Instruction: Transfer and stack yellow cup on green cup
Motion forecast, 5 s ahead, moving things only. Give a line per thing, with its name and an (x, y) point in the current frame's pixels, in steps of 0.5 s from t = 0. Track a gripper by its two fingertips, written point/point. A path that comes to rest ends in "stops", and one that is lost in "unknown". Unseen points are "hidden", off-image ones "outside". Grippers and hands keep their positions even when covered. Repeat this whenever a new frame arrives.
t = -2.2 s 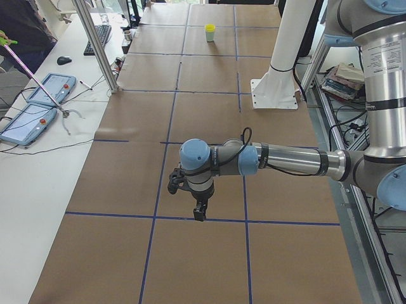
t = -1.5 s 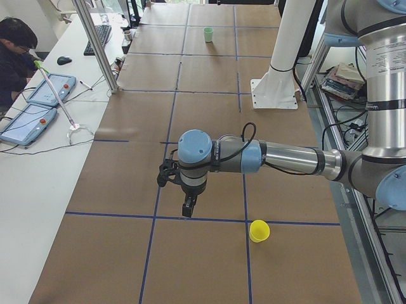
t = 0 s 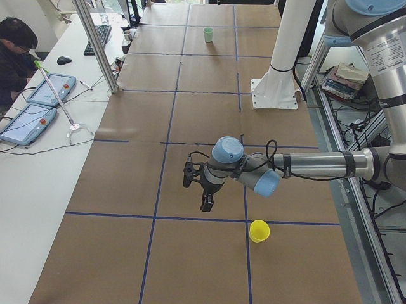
robot's left gripper: (203, 208)/(204, 188) (206, 202)/(202, 183) (212, 206)/(203, 190) (223, 213)/(209, 199) (240, 208)/(221, 199) (259, 207)/(238, 202) (267, 216)/(246, 212) (268, 224)/(247, 220) (267, 233)/(246, 228) (267, 240)/(246, 235) (265, 245)/(249, 241)

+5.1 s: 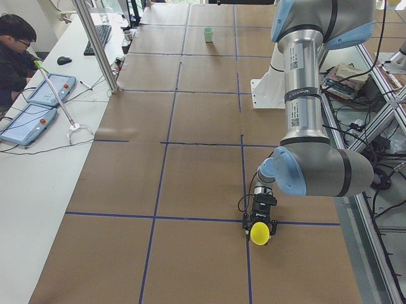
yellow cup: (259, 233) (259, 236) (249, 240) (218, 246) (188, 251) (166, 238) (150, 213) (140, 180) (134, 142) (129, 104) (137, 79)
robot's left gripper: (265, 245)/(249, 242) (267, 248)/(250, 245) (257, 253)/(240, 249) (226, 258)/(209, 251) (197, 264)/(182, 254) (162, 272)/(152, 257) (144, 238)/(144, 220) (127, 175)/(135, 160) (108, 122)/(119, 111) (116, 106)/(124, 96) (133, 85)/(137, 77)
robot's right gripper: (220, 6)/(219, 1) (220, 6)/(218, 1) (220, 6)/(219, 1) (220, 6)/(219, 1) (220, 6)/(219, 1) (220, 6)/(219, 1) (220, 6)/(219, 1) (219, 6)/(217, 1) (212, 6)/(210, 1) (204, 6)/(203, 2) (195, 10)/(195, 7)

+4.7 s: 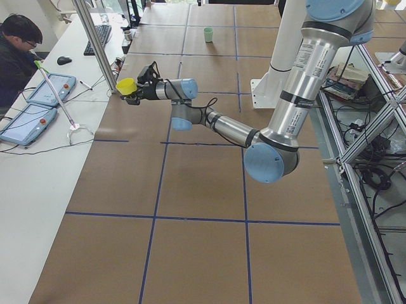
yellow cup: (126, 87) (145, 72) (160, 62) (167, 62) (173, 63) stops
robot's left gripper: (122, 98)/(128, 89) (142, 77)/(146, 70) (158, 71)/(160, 64) (167, 71)/(168, 64) (171, 72)/(171, 65) stops
robot's right gripper: (200, 7)/(199, 4) (192, 14)/(192, 11) (183, 22)/(185, 18) (176, 22)/(179, 18) (165, 31)/(168, 26) (168, 50)/(170, 42) (174, 59)/(175, 51) (175, 62)/(175, 55) (173, 64)/(173, 58) (173, 64)/(173, 58) (174, 63)/(174, 62)

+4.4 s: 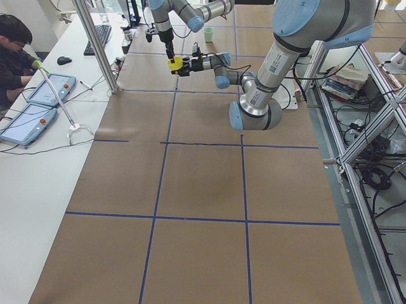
yellow cup: (175, 64) (175, 64) (175, 64) (172, 60) (163, 47) (160, 35) (173, 28) (185, 21) (198, 19) (208, 18) (208, 21)
robot's left gripper: (171, 73)/(172, 66) (171, 73)/(172, 66) (171, 73)/(172, 66) (172, 75)/(174, 66) (173, 80)/(174, 71) (172, 81)/(174, 74) (159, 81)/(165, 73) (152, 91)/(158, 82) (164, 101)/(168, 89) (169, 107)/(174, 95) (170, 108)/(174, 95)
robot's right gripper: (173, 64)/(173, 58) (174, 64)/(174, 61) (174, 62)/(174, 62) (174, 61)/(174, 61) (166, 48)/(166, 48) (158, 30)/(158, 30) (172, 24)/(172, 24) (186, 16)/(186, 16) (199, 12)/(199, 11) (208, 14)/(208, 14) (208, 17)/(208, 17)

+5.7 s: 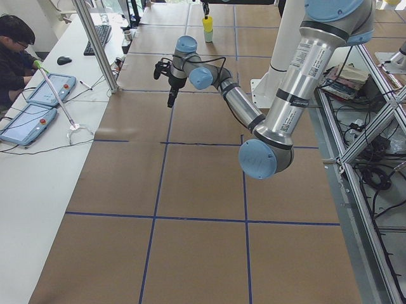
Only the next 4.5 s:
robot's left gripper: (170, 108)/(174, 95) (170, 107)/(174, 94) (172, 111)/(177, 98) (163, 133)/(173, 120) (162, 174)/(174, 157) (184, 212)/(192, 190) (192, 225)/(199, 203) stops
robot's right gripper: (207, 20)/(207, 20) (207, 22)/(206, 21) (209, 21)/(207, 15) (214, 10)/(212, 5) (218, 7)/(216, 2) (218, 4)/outside stops

